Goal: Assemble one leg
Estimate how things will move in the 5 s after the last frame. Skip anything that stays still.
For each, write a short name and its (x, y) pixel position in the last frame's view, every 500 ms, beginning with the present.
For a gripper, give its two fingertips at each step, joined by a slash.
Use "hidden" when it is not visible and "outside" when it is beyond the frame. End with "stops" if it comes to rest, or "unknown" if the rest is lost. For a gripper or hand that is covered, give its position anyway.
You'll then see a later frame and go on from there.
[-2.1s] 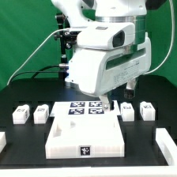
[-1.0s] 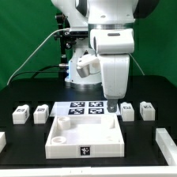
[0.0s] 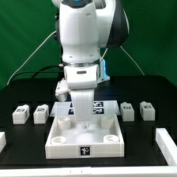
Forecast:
white square tabletop: (85, 135) (86, 136) (89, 139) (94, 143) (104, 146) (115, 149) (124, 151) stops
gripper: (85, 127)/(84, 116) (85, 124)/(84, 119) (84, 122)/(84, 121) (88, 124)/(87, 123) (110, 133)/(110, 132) (120, 133)/(120, 131) (120, 135)/(119, 130) (121, 139)/(119, 126) (119, 136)/(117, 122) (136, 116)/(142, 105) (142, 110)/(163, 103)

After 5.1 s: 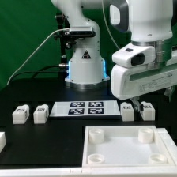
gripper: (142, 110)/(165, 103) (143, 110)/(169, 107) (146, 110)/(172, 107) (146, 109)/(172, 106) (141, 110)/(166, 108) (140, 104)/(165, 102) (142, 105)/(166, 103) (142, 106)/(165, 104) (140, 111)/(163, 109) (144, 111)/(158, 110) (146, 110)/(156, 110)

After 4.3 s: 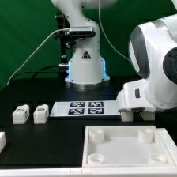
white table leg with tags: (147, 111) (148, 111) (150, 111) (150, 92) (146, 76) (152, 79) (159, 84) (167, 90) (158, 119) (155, 127) (156, 132)
gripper: (141, 111)/(161, 109) (146, 110)/(156, 110) (146, 110)/(156, 110) (144, 92)/(156, 90) (138, 74)/(152, 72) (139, 77)/(153, 75) (157, 78)/(173, 76) (159, 87)/(175, 84) (149, 111)/(165, 108) (147, 120)/(162, 118) (147, 129)/(163, 126)

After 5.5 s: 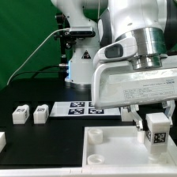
white square tabletop: (124, 151) (124, 151) (124, 151) (124, 151) (124, 151) (123, 151) (123, 150) (119, 151) (118, 151) stops
white table leg with tags: (157, 136) (159, 125) (161, 122) (160, 128) (161, 136) (160, 136) (160, 137) (154, 141) (152, 142) stops
gripper: (147, 130)/(163, 128) (150, 111)/(165, 108) (153, 115)/(167, 113) (149, 125)/(164, 123) (151, 129)/(166, 126) (151, 126)/(166, 124) (150, 131)/(165, 129) (144, 136)/(159, 134) (135, 138)/(167, 133) (135, 138)/(167, 133) (132, 121)/(165, 115)

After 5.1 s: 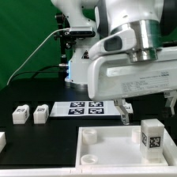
white square tabletop: (118, 151) (118, 151) (120, 151) (124, 151) (125, 151) stops
white table leg with tags: (152, 142) (152, 142) (154, 142) (156, 142) (158, 143) (161, 143) stops
gripper: (134, 122)/(166, 116) (139, 132)/(172, 123) (142, 137)/(171, 130) (150, 134)/(167, 133) (148, 136)/(163, 139) (158, 131)/(163, 138) (156, 129)/(169, 142) (145, 133)/outside (149, 136)/outside (154, 135)/(171, 137) (158, 135)/(165, 142)

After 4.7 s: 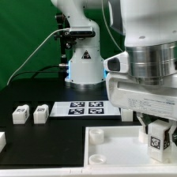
white table leg with tags: (159, 142) (162, 143) (160, 143) (160, 143) (159, 143) (155, 143) (155, 143) stops
gripper: (154, 135)/(169, 138) (164, 135)/(167, 143) (157, 131)/(174, 144) (145, 134)/outside (151, 136)/(172, 136) (149, 136)/(165, 136) (153, 136)/(169, 138) (153, 135)/(167, 138) (145, 135)/(175, 139) (137, 137)/(173, 133) (137, 140)/(167, 132)

